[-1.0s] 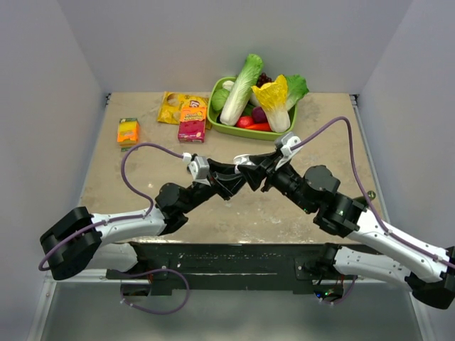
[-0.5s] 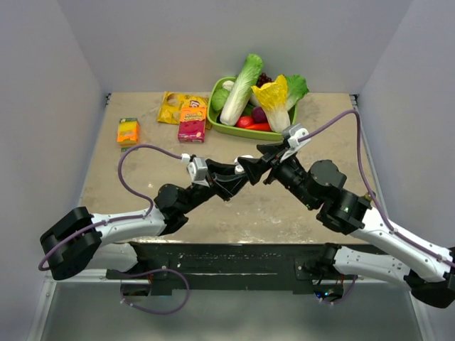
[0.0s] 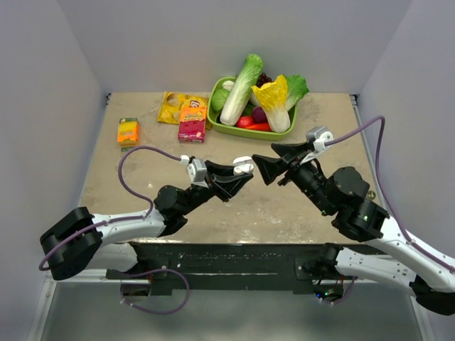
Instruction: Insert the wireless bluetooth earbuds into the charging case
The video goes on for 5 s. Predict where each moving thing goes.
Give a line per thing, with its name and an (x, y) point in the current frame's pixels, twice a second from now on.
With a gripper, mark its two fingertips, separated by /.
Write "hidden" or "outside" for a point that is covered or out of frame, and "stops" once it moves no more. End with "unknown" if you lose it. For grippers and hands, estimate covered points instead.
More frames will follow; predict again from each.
robot's right gripper: (253, 154)/(270, 144) (247, 168)/(256, 161) (244, 172)/(252, 165) (245, 170)/(251, 165) (243, 171)/(252, 164) (248, 166)/(258, 160) (246, 164)/(256, 158) (246, 164)/(258, 156) (242, 163)/(255, 153) (240, 167)/(254, 157) (241, 167)/(253, 158)

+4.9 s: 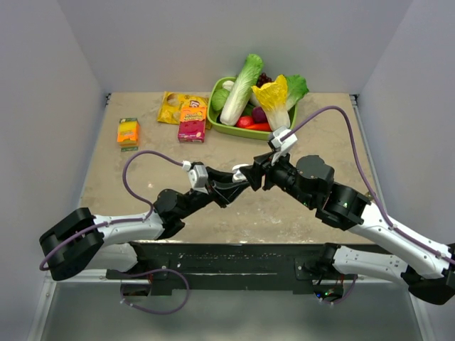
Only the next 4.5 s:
white earbud charging case: (242, 173) (240, 173) (240, 180) (237, 185) (236, 187) (232, 183) (224, 175) (221, 166) (221, 160) (221, 160)
robot's left gripper: (247, 175)/(250, 181) (246, 175)/(249, 181) (246, 180)/(249, 186) (241, 188)/(244, 194) (240, 185)/(243, 192) (237, 181)/(241, 186) (220, 182)/(224, 182) (222, 170)/(229, 169) (204, 172)/(221, 169) (177, 179)/(198, 169)
robot's right gripper: (241, 167)/(253, 158) (243, 169)/(255, 160) (249, 158)/(259, 153) (236, 161)/(236, 161) (234, 172)/(234, 172) (252, 169)/(255, 168) (252, 182)/(259, 178) (253, 181)/(261, 177) (254, 181)/(264, 176) (254, 184)/(275, 178)

